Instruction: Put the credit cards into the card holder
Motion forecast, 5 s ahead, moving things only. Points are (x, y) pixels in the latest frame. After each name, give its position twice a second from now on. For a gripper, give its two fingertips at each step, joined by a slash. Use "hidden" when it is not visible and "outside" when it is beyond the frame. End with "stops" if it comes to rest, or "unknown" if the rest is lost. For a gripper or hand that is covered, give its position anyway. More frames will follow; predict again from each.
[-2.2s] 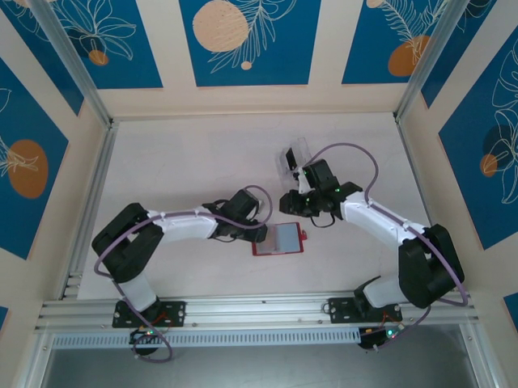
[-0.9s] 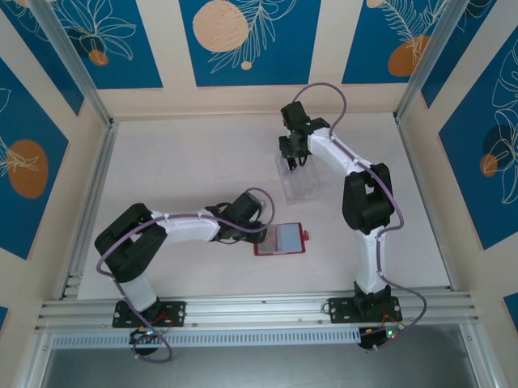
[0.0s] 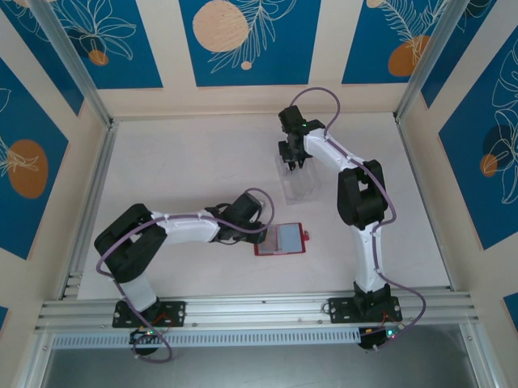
black credit card: (291, 159) (291, 159) (290, 159) (290, 158) (290, 163) (286, 195) (284, 217) (283, 221) (282, 226) stops
robot's right gripper: (290, 157)/(295, 156) (290, 155)/(293, 155) (289, 158)/(292, 158) (290, 157)/(291, 157) (293, 138)/(293, 138) (289, 202)/(290, 202) (286, 222)/(287, 222) stops

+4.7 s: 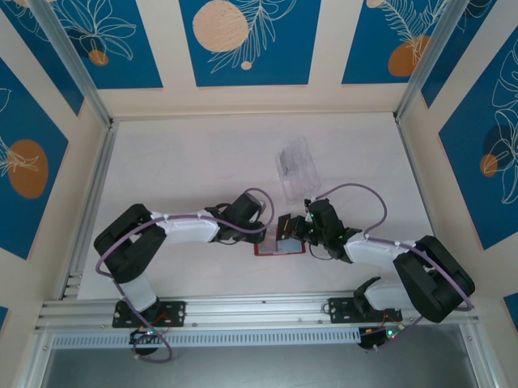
black credit card: (284, 227) (283, 227) (281, 231) (283, 235) (282, 236) (281, 237) (282, 237) (284, 238) (280, 237) stops
robot's right gripper: (287, 226)/(287, 226) (286, 225)/(286, 226) (283, 230)/(284, 231) (286, 235)/(287, 235) (287, 238)/(287, 238) (284, 238)/(284, 238) (283, 238)/(284, 238) (289, 239)/(290, 239) (282, 236)/(282, 237) (285, 240)/(285, 240) (284, 240)/(284, 240)

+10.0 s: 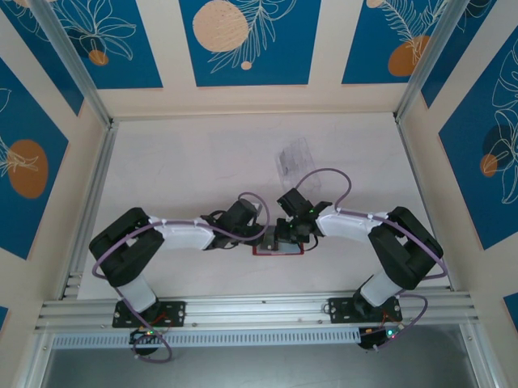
black credit card: (270, 238) (266, 240) (263, 241) (260, 242) (259, 243) (261, 243) (261, 243) (261, 243) (261, 244) (259, 243) (259, 239)
robot's left gripper: (256, 233)/(262, 235) (254, 235)/(260, 236) (247, 241)/(252, 241) (243, 245)/(246, 246) stops
robot's right gripper: (280, 238)/(281, 238) (277, 237)/(278, 237) (274, 236)/(274, 236) (272, 237)/(273, 237) (269, 240)/(270, 240) (279, 231)/(284, 231) (278, 229)/(288, 228) (277, 232)/(282, 231) (274, 230)/(275, 230) (251, 236)/(258, 236) (256, 225)/(266, 224)

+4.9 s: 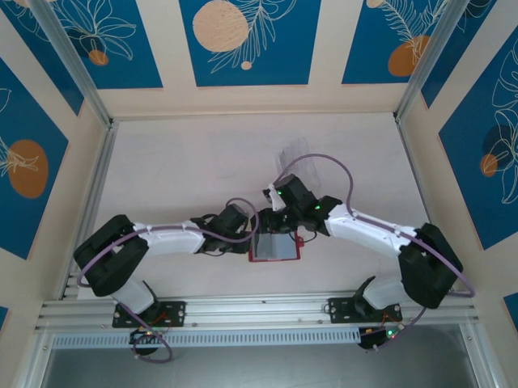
silver-white credit card: (284, 162) (284, 162) (284, 162) (284, 162) (284, 162) (284, 162) (284, 162) (284, 162) (282, 162) (281, 150) (281, 200)
robot's left gripper: (243, 245)/(248, 246) (241, 239)/(251, 240) (246, 235)/(256, 237) (251, 236)/(259, 238) (253, 236)/(259, 238) stops
robot's right gripper: (252, 227)/(263, 227) (262, 241)/(262, 241) (263, 232)/(264, 232) (284, 210)/(291, 211) (285, 164)/(294, 164) (278, 152)/(286, 150) (282, 159)/(290, 156) (282, 159)/(286, 158) (283, 158)/(283, 158) (282, 144)/(283, 144) (286, 205)/(287, 205)

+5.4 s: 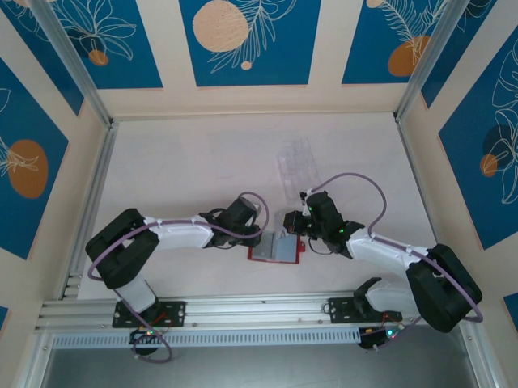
silver-white credit card: (281, 226) (280, 236) (277, 236) (278, 242) (276, 242) (274, 243) (274, 245) (272, 246) (267, 244) (262, 243) (261, 245)
robot's left gripper: (255, 236)/(259, 237) (255, 237)/(258, 237) (255, 237)/(258, 237) (255, 237)/(258, 237) (255, 237)/(258, 237) (255, 237)/(258, 237) (255, 237)/(258, 237) (255, 237)/(259, 237) (255, 236)/(259, 237) (249, 234)/(254, 235) (242, 240)/(248, 241)
robot's right gripper: (285, 219)/(285, 220) (284, 231)/(284, 231) (281, 231)/(281, 232) (285, 238)/(286, 238) (286, 240)/(286, 240) (281, 240)/(281, 240) (281, 243)/(281, 243) (281, 244)/(282, 245) (274, 242)/(274, 242) (267, 238)/(268, 239) (269, 242)/(278, 244)

